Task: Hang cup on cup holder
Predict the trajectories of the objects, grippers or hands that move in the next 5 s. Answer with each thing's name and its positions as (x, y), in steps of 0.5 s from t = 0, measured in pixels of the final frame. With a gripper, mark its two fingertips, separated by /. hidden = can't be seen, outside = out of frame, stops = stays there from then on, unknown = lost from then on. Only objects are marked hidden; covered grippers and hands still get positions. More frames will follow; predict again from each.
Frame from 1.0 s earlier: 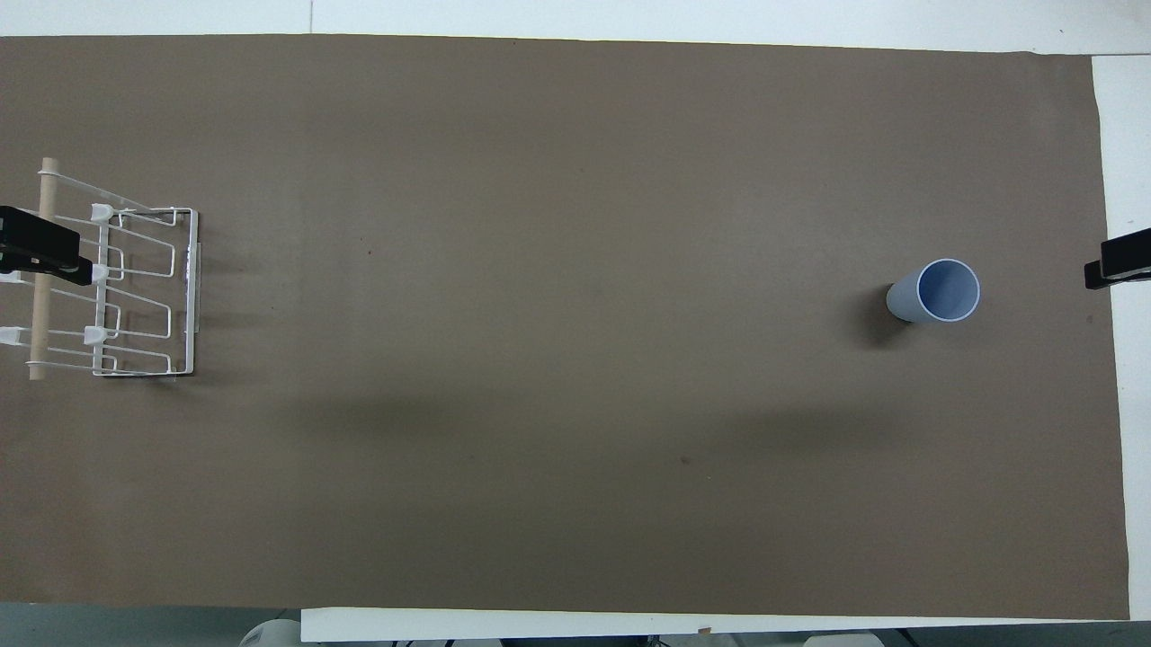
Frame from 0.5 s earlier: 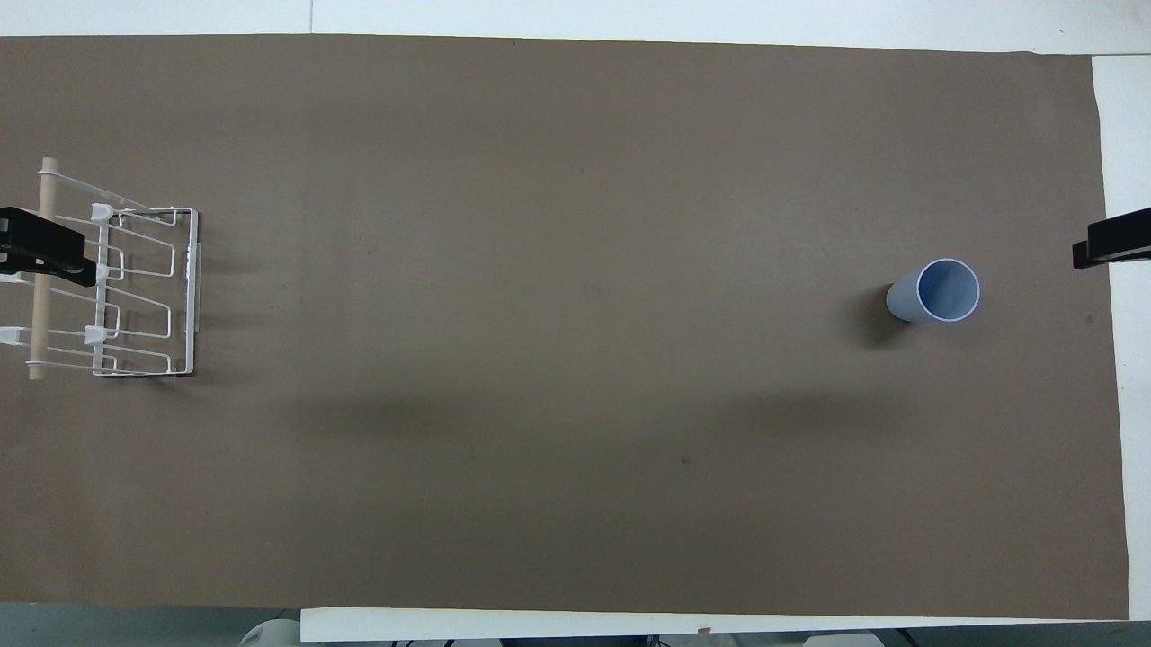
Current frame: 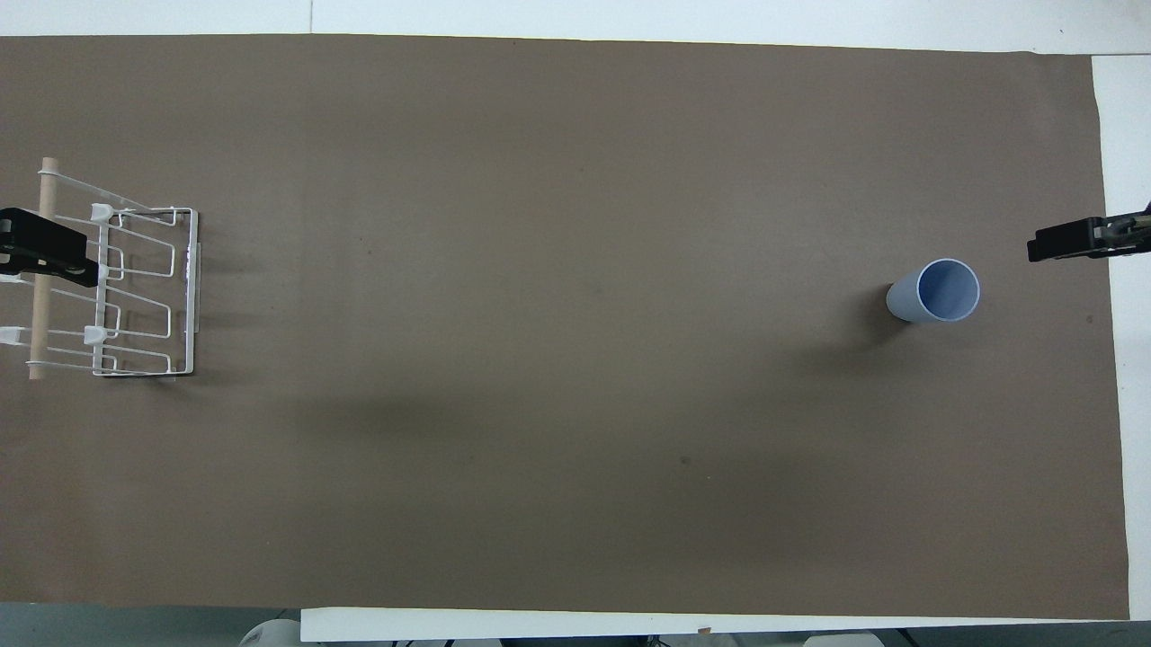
blue plastic cup: (933, 293) (933, 293) (933, 293) (933, 293) (918, 287) (823, 250) (622, 221) (469, 226) (422, 251) (426, 256) (409, 256)
robot's left gripper: (82, 276)/outside (80, 276)/outside (81, 282)/outside (85, 288)/outside (86, 293)/outside (115, 305)/(17, 338) (272, 270)/(218, 356) (375, 238)/(362, 341) (414, 216)/(412, 313) (428, 211)/(427, 296) (426, 229)/(422, 303)
robot's right gripper: (1120, 245)/(1033, 251) (1055, 257)/(987, 268) (1005, 271)/(948, 280) (979, 277)/(936, 287) (955, 283)/(952, 284) (868, 255)/(866, 256) (652, 235)/(650, 233) (484, 256)/(482, 254) (451, 276)/(449, 273) (447, 279)/(444, 277) (441, 288)/(438, 285)

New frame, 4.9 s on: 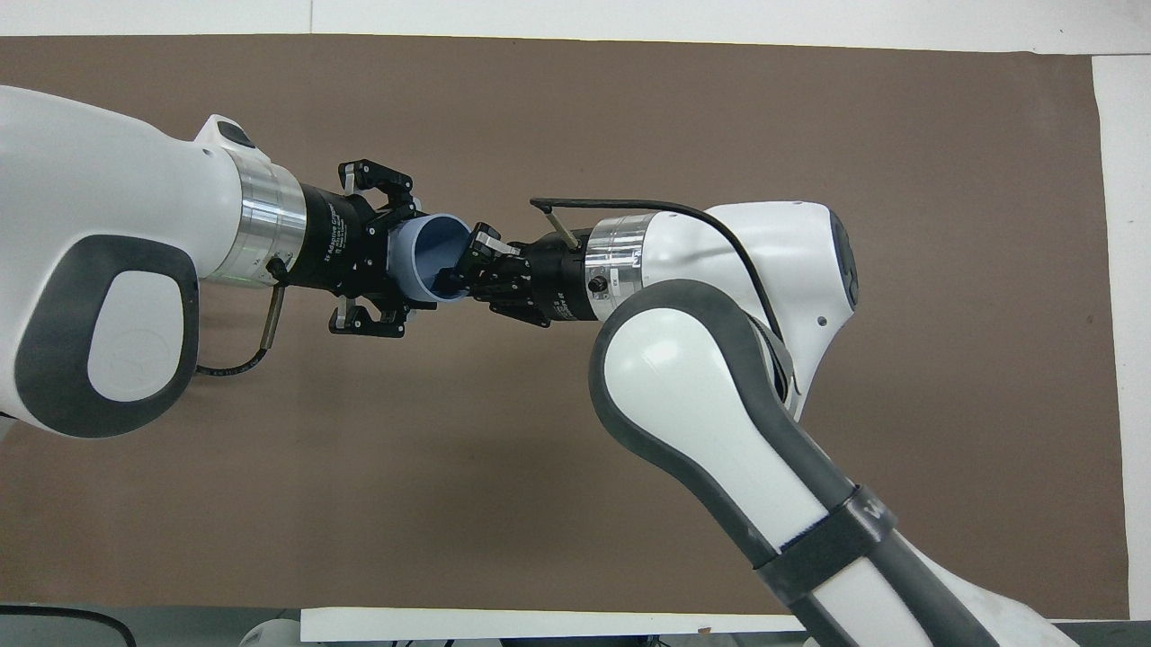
blue plastic cup: (428, 257) (289, 250) hidden (14, 149) (56, 178) (56, 187) (124, 208) hidden (138, 219) stops
robot's left gripper: (430, 225)/(427, 299) (293, 220)/(280, 289) (172, 197)/(144, 260) (62, 142)/(21, 201) (65, 159)/(37, 217) (58, 167)/(31, 224) (60, 158)/(32, 229) (83, 175)/(28, 241) (122, 235)/(30, 269) (93, 287)/outside (57, 290)/outside
robot's right gripper: (445, 284)/(442, 282) (523, 201)/(500, 183) (806, 198)/(742, 165) (1070, 271)/(973, 253) outside/(1058, 289) (1133, 299)/(1031, 291) outside/(1072, 300) stops

